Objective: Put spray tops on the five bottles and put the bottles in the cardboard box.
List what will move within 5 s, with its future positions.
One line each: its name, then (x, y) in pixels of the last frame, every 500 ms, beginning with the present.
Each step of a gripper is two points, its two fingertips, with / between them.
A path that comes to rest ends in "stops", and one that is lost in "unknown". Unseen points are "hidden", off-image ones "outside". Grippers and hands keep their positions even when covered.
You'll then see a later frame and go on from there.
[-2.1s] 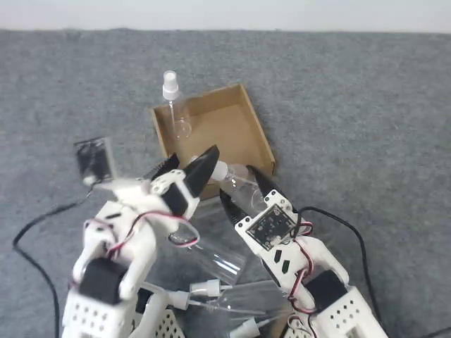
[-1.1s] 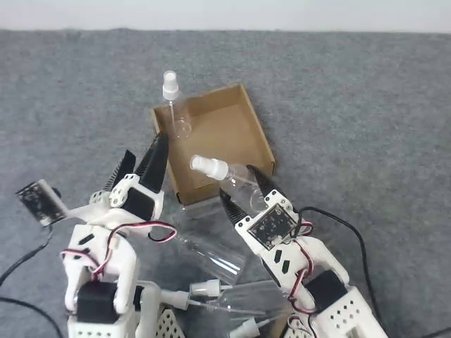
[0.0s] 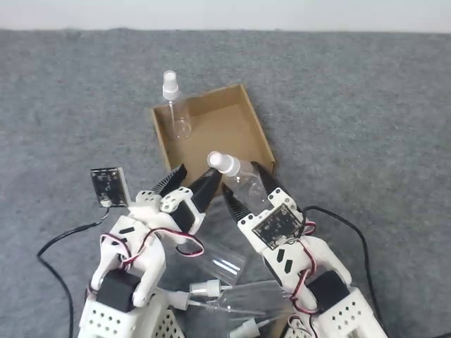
clear bottle with white spray top: (242, 180) (243, 179) (244, 178) (245, 178) (245, 179) (243, 180) (245, 181) (240, 182) (240, 182) (245, 179) (253, 173)
left gripper: (183, 164)/(218, 168) (187, 165)/(223, 170) (192, 167)/(228, 171) (192, 167)/(230, 172) (192, 168)/(230, 172) (190, 170)/(229, 172) (191, 171)/(230, 173) (162, 161)/(201, 157) (125, 165)/(162, 150) (107, 170)/(136, 155) (102, 175)/(120, 167)
right gripper: (223, 184)/(252, 161) (224, 185)/(253, 161) (225, 186)/(253, 161) (225, 186)/(254, 162) (225, 187)/(254, 163) (224, 188)/(251, 163) (225, 187)/(253, 162) (221, 187)/(249, 163) (221, 187)/(249, 163) (226, 183)/(255, 160) (235, 177)/(264, 156)

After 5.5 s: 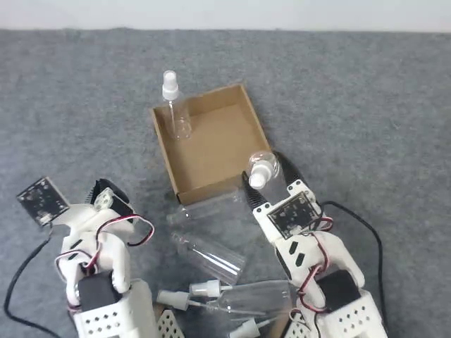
clear bottle with white spray top: (262, 168) (268, 159) (266, 157) (250, 152) (220, 143) (200, 130) (187, 126) (178, 129) (171, 132) stops
left gripper: (97, 181)/(103, 179) (96, 181)/(103, 179) (96, 178)/(101, 176) (96, 177)/(101, 175) (96, 176)/(101, 174) (78, 174)/(83, 172) (68, 174)/(73, 172) stops
right gripper: (244, 171)/(274, 151) (247, 163)/(281, 141) (243, 161)/(279, 137) (228, 156)/(263, 132) (202, 147)/(235, 129) (186, 135)/(216, 121) (176, 133)/(205, 118) (168, 136)/(197, 121) (160, 137)/(190, 124) stops

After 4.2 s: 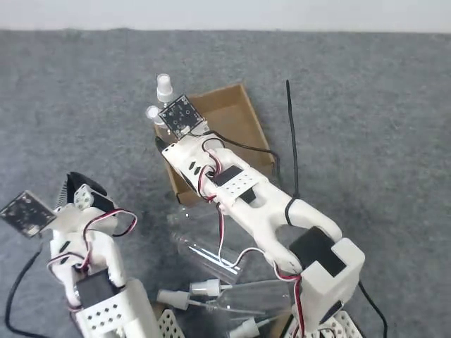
right gripper: (156, 137)/(187, 125) (157, 136)/(189, 124) (158, 135)/(190, 124) (159, 143)/(193, 129) (161, 149)/(197, 132) (168, 148)/(205, 131) (177, 146)/(214, 129) (187, 156)/(225, 137) (197, 163)/(236, 144) (204, 186)/(240, 163) (202, 210)/(235, 184)

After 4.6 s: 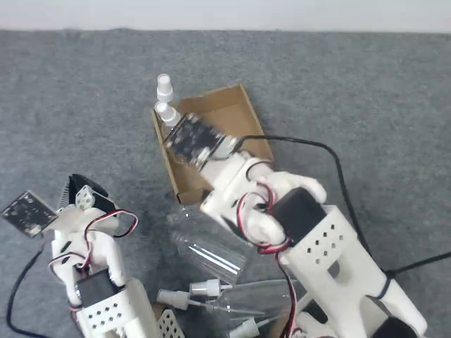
left gripper: (68, 177)/(73, 175) (63, 177)/(68, 175) (58, 178)/(63, 176) (54, 178)/(59, 176) stops
right gripper: (205, 191)/(241, 168) (202, 215)/(233, 189) (198, 240)/(225, 210) (195, 259)/(218, 227) (195, 262)/(217, 230) (196, 267)/(214, 236) (198, 261)/(212, 235) (211, 248)/(226, 223) (224, 237)/(240, 211) (238, 232)/(256, 207) (259, 239)/(274, 213)

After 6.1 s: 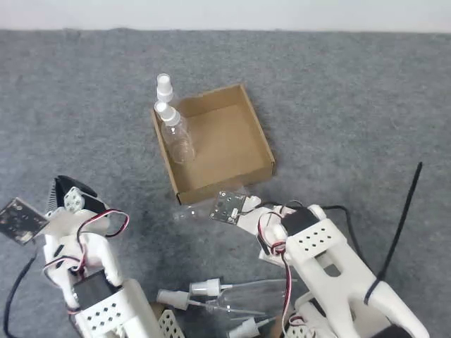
clear bottle without top: hidden hidden (262, 210) (269, 205) (278, 194) (295, 180) (316, 166) (323, 161) (325, 161) (329, 159) (336, 157)
left gripper: (54, 178)/(59, 176) (54, 178)/(59, 176) (54, 178)/(59, 176) (62, 176)/(67, 174) (66, 173)/(70, 172) (76, 171)/(81, 169) (93, 168)/(99, 166) (120, 178)/(139, 179) (143, 189)/(171, 197) (160, 203)/(184, 219) (176, 220)/(191, 243)
right gripper: (264, 255)/(278, 230) (261, 246)/(277, 221) (251, 214)/(274, 193) (250, 207)/(277, 187) (257, 195)/(286, 177) (274, 180)/(305, 167) (294, 165)/(329, 160) (301, 160)/(337, 157) (302, 158)/(338, 156) (307, 157)/(342, 155) (314, 154)/(349, 153)

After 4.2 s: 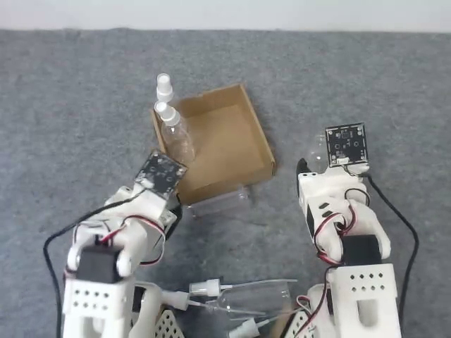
clear bottle without top: (325, 161) (332, 158) (338, 156) (351, 153) (370, 150) (375, 149) stops
white spray top with tube: (220, 287) (220, 287) (220, 287) (220, 287) (220, 287) (220, 287) (221, 286) (219, 279) (212, 261) (208, 245) (210, 243)
clear bottle without top: (252, 299) (252, 299) (252, 299) (252, 299) (252, 299) (253, 300) (260, 302) (270, 292) stops
left gripper: (150, 192)/(180, 205) (166, 210)/(186, 228) (182, 227)/(193, 252) (195, 247)/(198, 276) (206, 268)/(204, 295) (218, 275)/(217, 301) (213, 280)/(215, 304) (209, 276)/(215, 292) (200, 260)/(205, 275) (196, 247)/(202, 262) (201, 257)/(205, 280)
right gripper: (302, 158)/(338, 156) (310, 155)/(345, 154) (317, 152)/(352, 153) (331, 149)/(365, 152) (351, 144)/(384, 152) (355, 144)/(389, 152) stops

